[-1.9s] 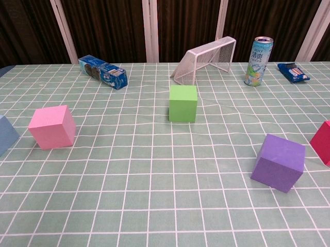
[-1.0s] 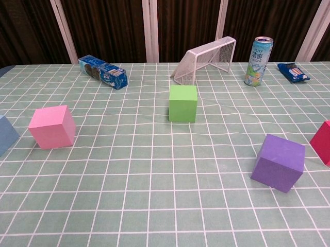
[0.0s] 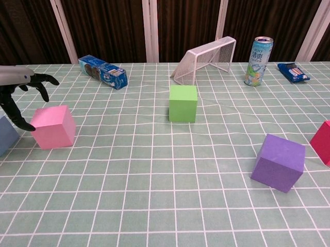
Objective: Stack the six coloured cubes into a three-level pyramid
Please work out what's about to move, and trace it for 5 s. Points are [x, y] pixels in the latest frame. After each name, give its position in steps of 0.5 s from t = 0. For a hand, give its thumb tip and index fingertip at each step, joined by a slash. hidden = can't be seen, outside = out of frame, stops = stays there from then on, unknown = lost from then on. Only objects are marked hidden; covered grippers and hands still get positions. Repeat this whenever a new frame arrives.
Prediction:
pink cube: [53, 127] [59, 121] [77, 108] [118, 92] [140, 103] [146, 99] [155, 103] [161, 105] stops
left robot hand: [35, 129]/[58, 84] [47, 124]/[67, 83] [69, 111]/[87, 73] [112, 94]/[129, 59] [136, 104]/[153, 74] [143, 100]/[159, 70] [152, 104]/[168, 74] [159, 107]/[172, 77] [158, 107]/[171, 77] [158, 108]/[172, 77] [156, 110]/[171, 76]

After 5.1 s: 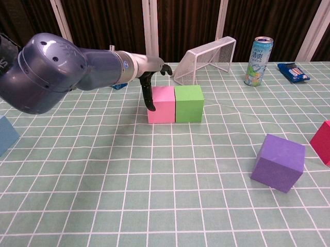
left robot hand: [155, 110]/[171, 75] [128, 103]/[146, 68] [128, 97]/[144, 64] [141, 99]/[156, 70] [148, 103]/[162, 75] [152, 104]/[165, 76] [135, 102]/[149, 65] [108, 87]/[122, 40] outside outside outside
right robot hand: outside outside outside outside outside outside outside outside outside [317, 174]/[293, 104] [271, 175]/[256, 112]

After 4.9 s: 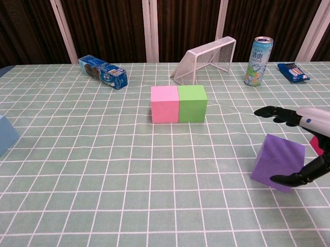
purple cube: [278, 163] [278, 163] [279, 162] [284, 154] [284, 153] [275, 112] [257, 95] [235, 91] [226, 102] [223, 100] [217, 100]
right robot hand: [271, 179]/[255, 113] [272, 163]/[263, 107] [274, 166]/[265, 111] [280, 162]/[273, 111] [279, 157]/[274, 107] [273, 117]/[263, 66] [255, 99]/[238, 56] [233, 93]/[214, 58] [224, 104]/[206, 69] [221, 102]/[203, 67] [215, 102]/[196, 68]

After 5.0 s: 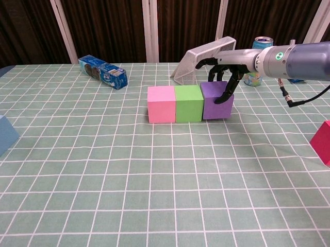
right robot hand: [215, 102]/[196, 68] [214, 103]/[195, 69] [213, 103]/[194, 69] [210, 105]/[191, 71] [210, 104]/[192, 71] [213, 105]/[195, 73] [216, 107]/[198, 73] [215, 107]/[197, 73] [214, 108]/[197, 75] [213, 109]/[197, 80] [212, 107]/[196, 80]

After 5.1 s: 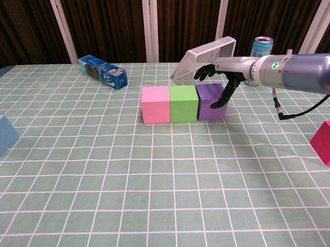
right robot hand: [211, 107]/[195, 78] [217, 110]/[200, 78] [216, 111]/[201, 85] [215, 111]/[201, 86] [212, 109]/[198, 78] [207, 108]/[193, 76] [207, 108]/[194, 76] [214, 107]/[200, 72] [214, 107]/[201, 72] [207, 110]/[196, 76] [205, 107]/[194, 75]

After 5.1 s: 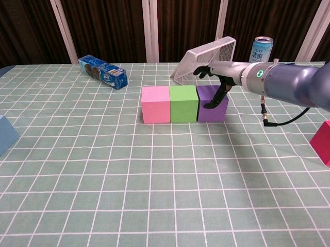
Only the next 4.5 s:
right robot hand: [204, 107]/[194, 74] [205, 108]/[195, 77] [218, 102]/[207, 69] [248, 112]/[236, 76] [254, 129]/[239, 93] [247, 134]/[232, 99] [240, 136]/[226, 101] [236, 137]/[224, 101] [246, 128]/[233, 91] [279, 122]/[263, 81]

